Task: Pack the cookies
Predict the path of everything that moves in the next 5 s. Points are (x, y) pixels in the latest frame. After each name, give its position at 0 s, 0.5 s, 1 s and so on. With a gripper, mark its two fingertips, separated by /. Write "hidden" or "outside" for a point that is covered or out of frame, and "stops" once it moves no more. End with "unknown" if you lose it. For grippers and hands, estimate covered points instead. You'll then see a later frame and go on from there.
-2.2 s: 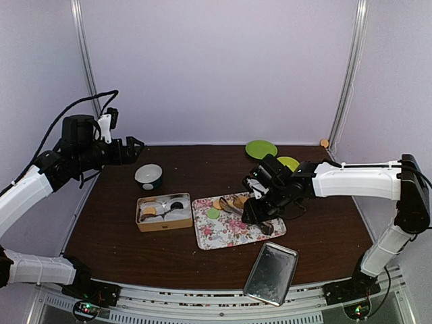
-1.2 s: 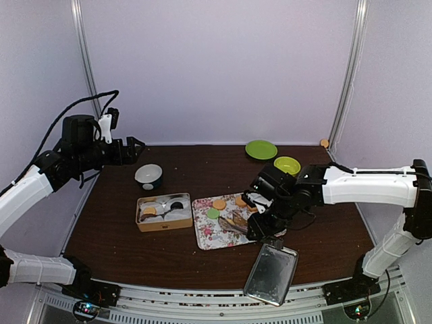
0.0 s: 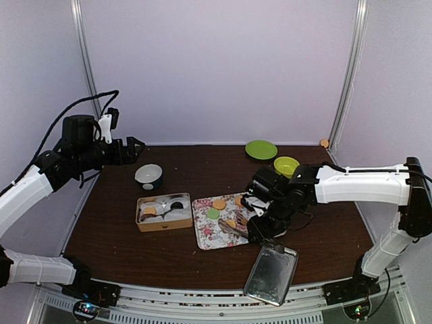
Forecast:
metal tongs: (251, 232) (251, 234) (249, 228) (233, 206) (212, 208) (203, 214) (202, 216) (200, 210) stops
yellow cookie: (229, 224) (229, 225) (226, 219) (205, 196) (184, 201) (177, 210) (177, 213) (175, 207) (177, 209) stops
robot's right gripper: (250, 242)/(262, 236) (250, 243)/(261, 238) (250, 235)/(259, 230) (231, 211)/(241, 206) (205, 222)/(214, 216) (203, 218)/(212, 214) (202, 221)/(211, 218) (199, 214)/(209, 211) (200, 216)/(209, 214) stops

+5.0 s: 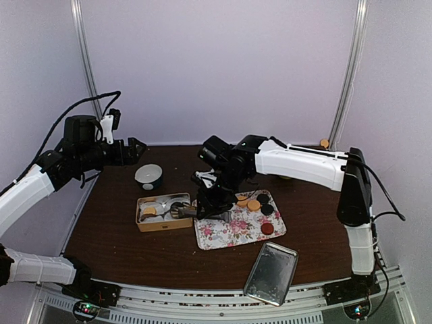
metal tongs: (199, 213) (198, 213) (198, 213) (201, 207) (225, 188) (280, 215) (285, 226) (288, 232) (282, 230) (261, 223) (247, 226)
red cookie: (267, 229) (267, 229) (267, 229) (267, 229) (267, 229) (267, 229) (267, 229) (267, 229) (259, 223) (237, 216) (223, 220)
robot's right gripper: (200, 217)/(209, 215) (198, 217)/(209, 215) (197, 218)/(209, 215) (198, 213)/(209, 212) (227, 189)/(239, 189) (279, 223)/(292, 220) (285, 235)/(297, 231) (287, 240)/(299, 237) (285, 240)/(295, 237) (257, 230)/(267, 227) (244, 231)/(256, 227)

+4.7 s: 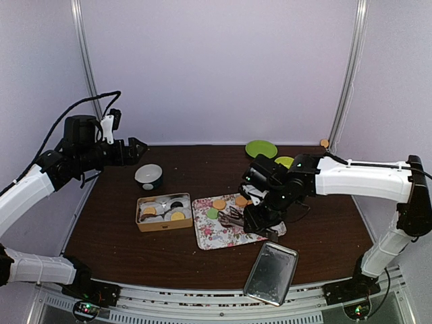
metal tongs: (248, 225) (247, 227) (244, 228) (243, 228) (240, 225) (213, 210) (189, 209) (178, 215) (175, 217) stops
red cookie: (225, 219) (221, 221) (221, 221) (220, 220) (216, 216) (186, 201) (160, 202) (150, 211) stops
robot's right gripper: (245, 231)/(255, 227) (245, 234)/(257, 229) (242, 236)/(255, 230) (241, 235)/(251, 231) (241, 230)/(250, 227) (217, 205)/(226, 201) (186, 216)/(195, 212) (176, 225)/(184, 222) (172, 221)/(180, 219) stops

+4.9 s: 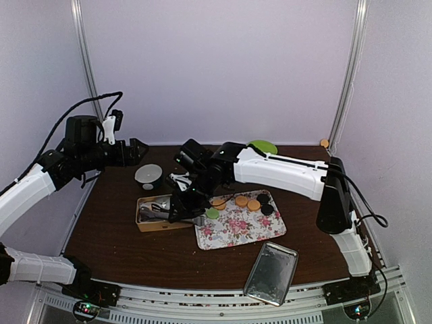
metal tongs: (172, 215) (172, 215) (173, 217) (173, 219) (173, 219) (174, 211) (218, 190) (285, 187) (304, 202) (306, 211) (305, 212)
red cookie: (147, 212) (147, 212) (149, 214) (150, 215) (150, 217) stops
robot's right gripper: (172, 220)/(180, 219) (172, 220)/(180, 219) (173, 222)/(182, 221) (173, 223)/(183, 222) (173, 223)/(184, 222) (174, 216)/(185, 214) (181, 209)/(192, 208) (287, 188)/(297, 190) (305, 209)/(315, 213) (297, 213)/(312, 219) (299, 205)/(317, 212)

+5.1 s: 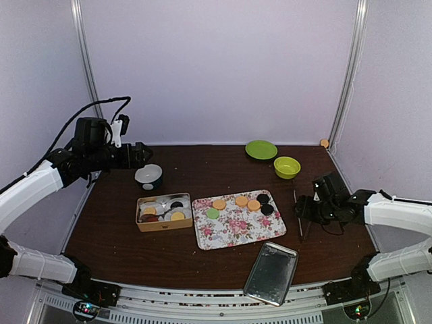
robot's right gripper: (293, 208)/(310, 214) (258, 245)/(273, 243) (251, 249)/(262, 248) (253, 258)/(263, 255) (252, 261)/(259, 259) (254, 267)/(262, 265) (248, 267)/(263, 263) (253, 266)/(258, 265) (259, 269)/(260, 269) (248, 278)/(250, 277) (246, 284)/(254, 279)

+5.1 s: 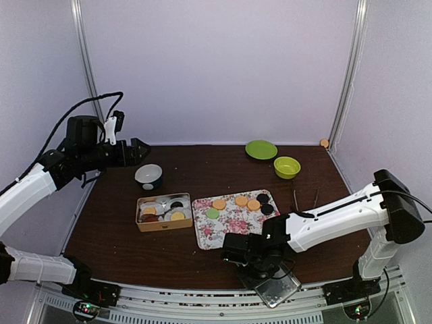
tin lid with bear print: (269, 275) (265, 273) (250, 250) (242, 192) (230, 174) (226, 165) (213, 173) (204, 175) (200, 178) (187, 160) (168, 160)
robot's left gripper: (129, 151)/(150, 149) (129, 151)/(150, 149) (128, 151)/(150, 149) (126, 142)/(147, 142) (154, 133)/(158, 142) (187, 139)/(170, 153) (200, 146)/(170, 157) (197, 155)/(175, 164) (192, 159)/(182, 163) (182, 157)/(179, 159) (152, 136)/(152, 136)
robot's right gripper: (246, 285)/(254, 280) (248, 285)/(249, 284) (237, 261)/(237, 261) (236, 194)/(236, 194) (238, 175)/(238, 175) (246, 166)/(246, 166) (232, 177)/(232, 177) (225, 178)/(224, 178) (223, 181)/(223, 181) (239, 180)/(225, 176) (239, 203)/(251, 201)

